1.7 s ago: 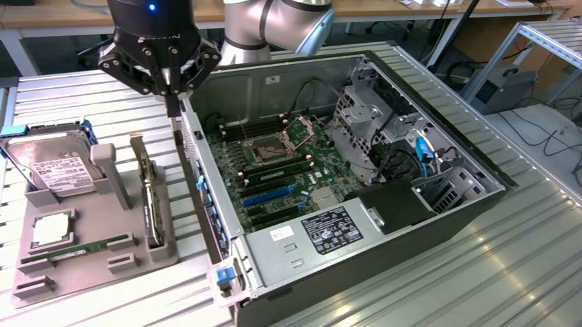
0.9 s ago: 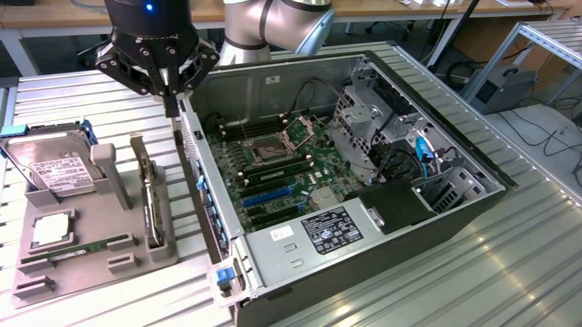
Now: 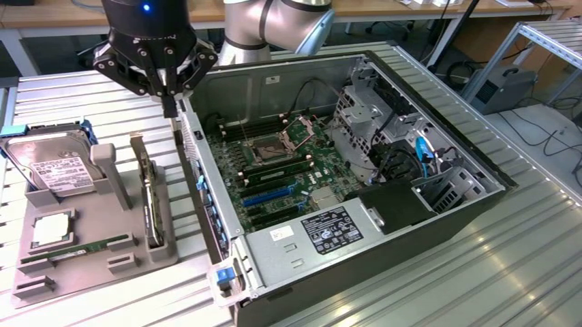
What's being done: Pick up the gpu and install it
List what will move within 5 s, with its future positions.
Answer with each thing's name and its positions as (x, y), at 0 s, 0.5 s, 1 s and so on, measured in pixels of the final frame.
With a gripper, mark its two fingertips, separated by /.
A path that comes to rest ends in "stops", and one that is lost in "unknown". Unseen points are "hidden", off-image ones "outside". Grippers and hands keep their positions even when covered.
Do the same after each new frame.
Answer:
gripper: (172, 113)/(171, 113) (170, 113)/(170, 113) (170, 113)/(169, 114) (169, 114)/(168, 114) (167, 114)/(167, 114) (166, 114)/(166, 114) (165, 114)/(164, 115) (162, 115)/(162, 115) (160, 115)/(160, 115) (156, 116)/(156, 116) (150, 118)/(149, 118)

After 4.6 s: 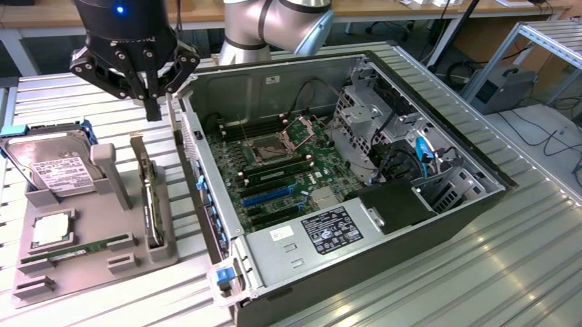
gripper: (156, 116)/(155, 116) (146, 119)/(146, 119) (133, 126)/(133, 126) (131, 129)/(130, 129) (128, 132)/(128, 132) (127, 137)/(127, 137) (128, 147)/(127, 147) (129, 155)/(128, 155) (129, 155)/(128, 155) (129, 155)/(128, 155) (138, 153)/(119, 156)

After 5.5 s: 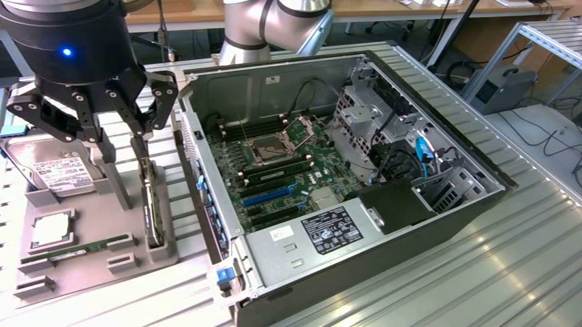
gripper: (144, 152)/(113, 157) (144, 152)/(113, 157) (144, 154)/(113, 159) (145, 155)/(114, 160) (145, 156)/(115, 161) (146, 157)/(115, 163) (146, 159)/(116, 164) (146, 160)/(116, 165) stops

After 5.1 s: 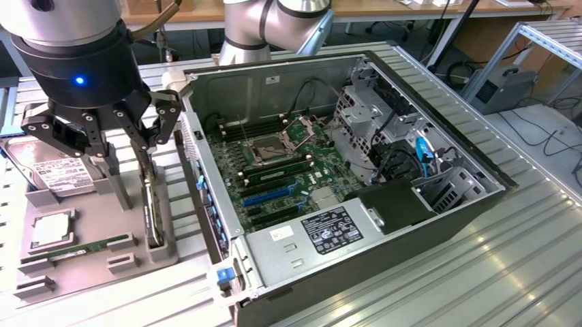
gripper: (148, 164)/(118, 169) (148, 165)/(119, 171) (149, 166)/(119, 172) (149, 168)/(120, 173) (149, 169)/(121, 174) (150, 170)/(121, 175) (150, 171)/(122, 177) stops

